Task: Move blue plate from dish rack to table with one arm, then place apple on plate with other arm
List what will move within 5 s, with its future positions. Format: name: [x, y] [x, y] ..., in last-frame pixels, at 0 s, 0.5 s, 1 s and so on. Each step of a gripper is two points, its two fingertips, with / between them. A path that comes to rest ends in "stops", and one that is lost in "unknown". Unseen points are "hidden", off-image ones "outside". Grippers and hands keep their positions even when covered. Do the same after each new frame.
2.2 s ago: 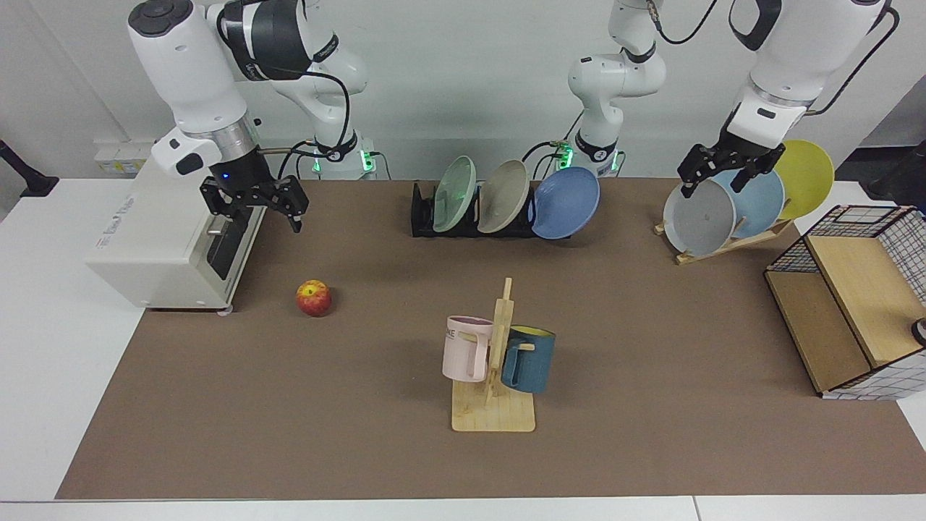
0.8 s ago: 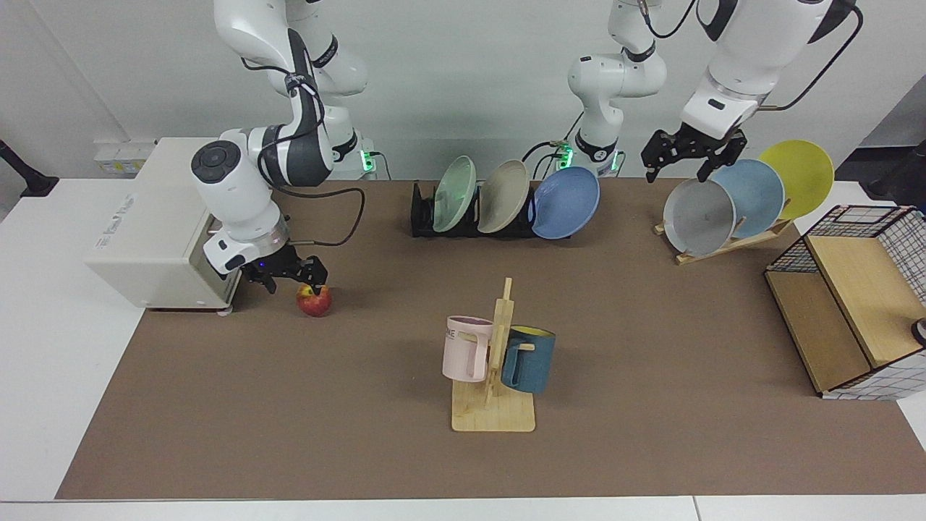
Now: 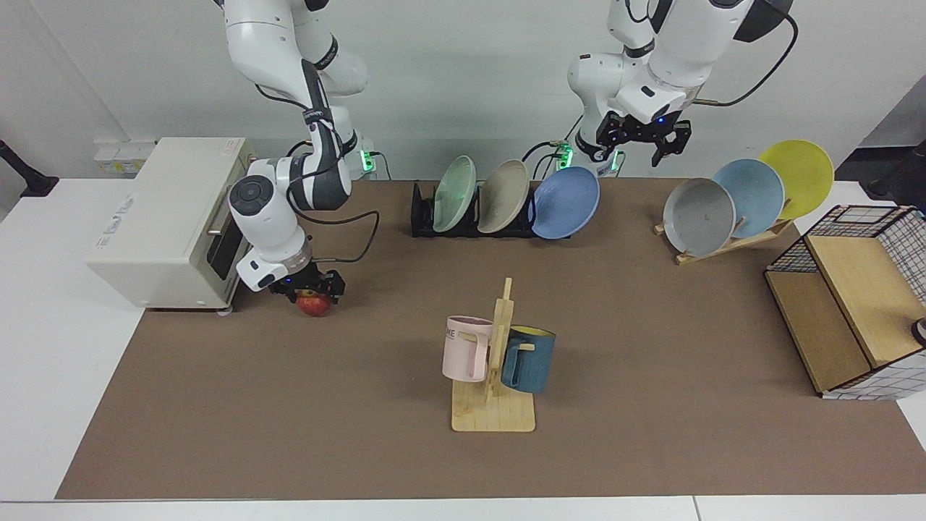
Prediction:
red apple: [314, 298] [314, 298] [314, 298] [314, 298] [306, 295] [294, 274] [284, 232] [302, 201] [342, 204] [385, 222] [428, 241]
blue plate: [564, 203] [564, 203] [564, 203] [564, 203] [571, 203] [589, 212] [589, 247] [541, 283] [503, 289] [493, 291] [493, 291]
robot's left gripper: [606, 158]/[652, 164] [579, 177]/[620, 183] [581, 192]/[621, 194] [581, 200]/[611, 201] [598, 197]/[600, 197] [627, 189]/[629, 189] [634, 244]/[637, 244] [572, 293]/[574, 293] [534, 296]/[536, 296] [527, 299]/[554, 307] [606, 292]/[648, 302]
robot's right gripper: [297, 301]/[335, 302] [298, 304]/[336, 305] [299, 305]/[336, 305] [304, 306]/[333, 307] [300, 308]/[329, 308] [286, 287]/[318, 287] [267, 234]/[304, 234] [295, 205]/[330, 208] [324, 209]/[357, 215] [377, 224]/[407, 233] [416, 250]/[446, 258]

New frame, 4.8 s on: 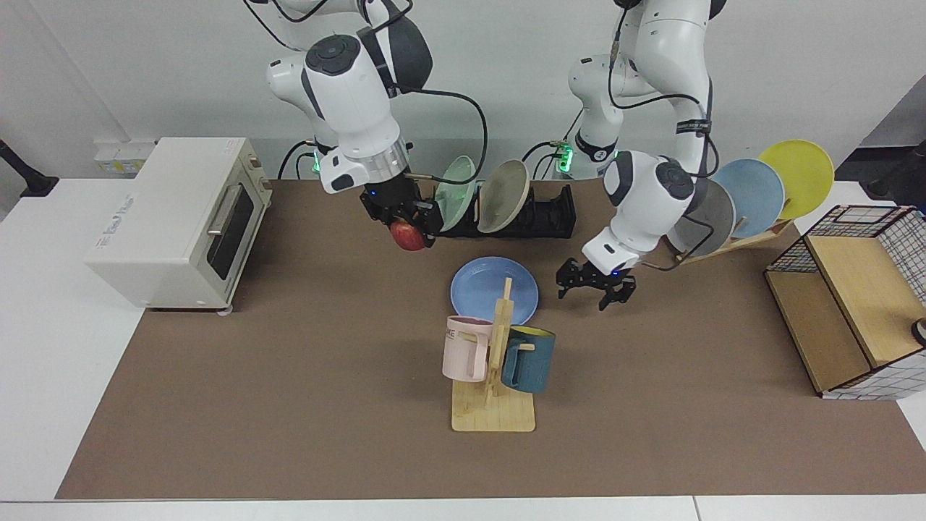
red apple: [409, 233] [449, 250] [477, 269] [484, 273] stops
robot's left gripper: [563, 297]/[601, 308] [642, 276]/[691, 284] [653, 265]/[704, 275] [652, 257]/[703, 265] [660, 252]/[707, 255] [663, 250]/[710, 252] [661, 250]/[707, 252] [661, 247]/[708, 250] [661, 247]/[709, 250] [665, 248]/[712, 250] [673, 233]/[722, 233]
robot's right gripper: [401, 238]/[432, 247] [438, 255]/[469, 262] [468, 274]/[497, 279] [471, 284]/[499, 289] [471, 282]/[499, 287] [466, 278]/[503, 285] [413, 279]/[456, 285] [290, 262]/[338, 265] [215, 216]/[268, 217] [207, 212]/[261, 213] [208, 213]/[262, 213]

